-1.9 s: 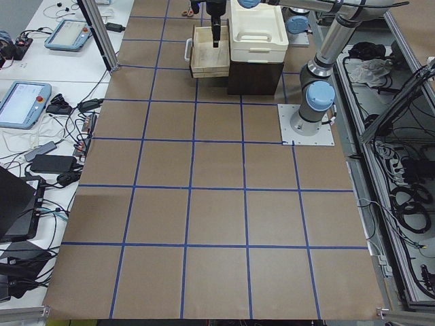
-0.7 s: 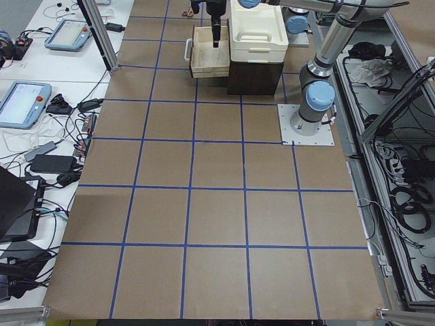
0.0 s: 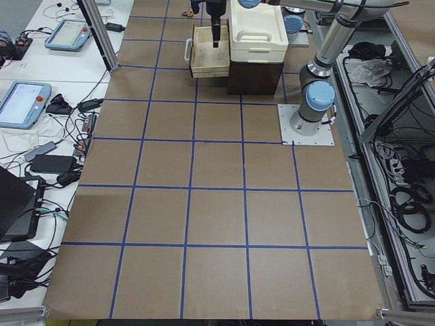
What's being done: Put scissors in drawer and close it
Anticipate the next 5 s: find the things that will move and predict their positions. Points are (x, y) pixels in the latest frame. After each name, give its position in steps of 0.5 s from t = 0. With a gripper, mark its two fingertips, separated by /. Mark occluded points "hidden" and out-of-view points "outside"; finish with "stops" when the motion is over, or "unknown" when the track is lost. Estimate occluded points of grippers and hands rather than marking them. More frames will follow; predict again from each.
robot's right gripper: outside outside outside outside outside (194, 4)/(183, 2) (195, 7)/(183, 6) (195, 9)/(184, 8) (196, 9)/(185, 9) stops

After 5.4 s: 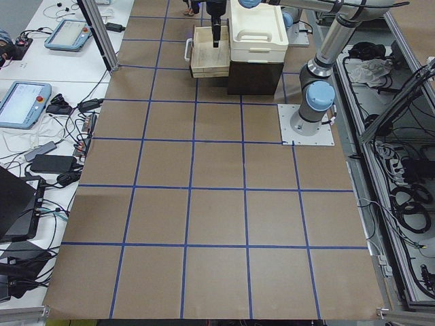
orange-handled scissors: (188, 12) (186, 1) (187, 3) (188, 6) (191, 14) (197, 28) (203, 42) (208, 53) (209, 58) stops
robot's right gripper: (194, 8)/(190, 8) outside outside outside (196, 14)/(191, 13) (205, 31)/(200, 31) (211, 44)/(206, 44) (214, 49)/(209, 49) (216, 50)/(207, 49) (213, 35)/(197, 30) (204, 25)/(195, 16)

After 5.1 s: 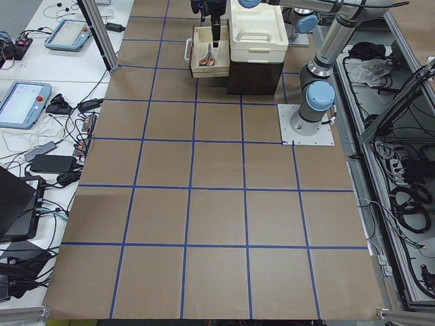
robot's left gripper: (215, 48)/(214, 35) (215, 48)/(214, 35) (215, 48)/(214, 35) (215, 48)/(214, 35) (203, 50)/(202, 37) (182, 44)/(181, 32) (171, 51)/(172, 39) (170, 56)/(172, 45) (175, 59)/(177, 48) (182, 58)/(184, 47) (193, 51)/(194, 41)
robot's right gripper: (202, 23)/(195, 13) (200, 6)/outside outside outside stops

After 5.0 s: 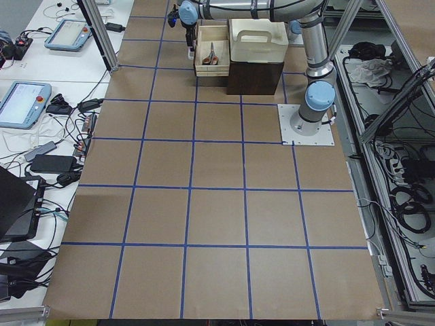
wooden drawer with white handle: (213, 51) (223, 51) (234, 51) (241, 50) (244, 50) stops
robot's left gripper: (192, 51)/(194, 41) (205, 51)/(206, 41) (214, 53)/(215, 42) (222, 54)/(223, 43) (226, 55)/(226, 44) (212, 41)/(212, 29) (206, 33)/(205, 20) (205, 38)/(204, 24) stops

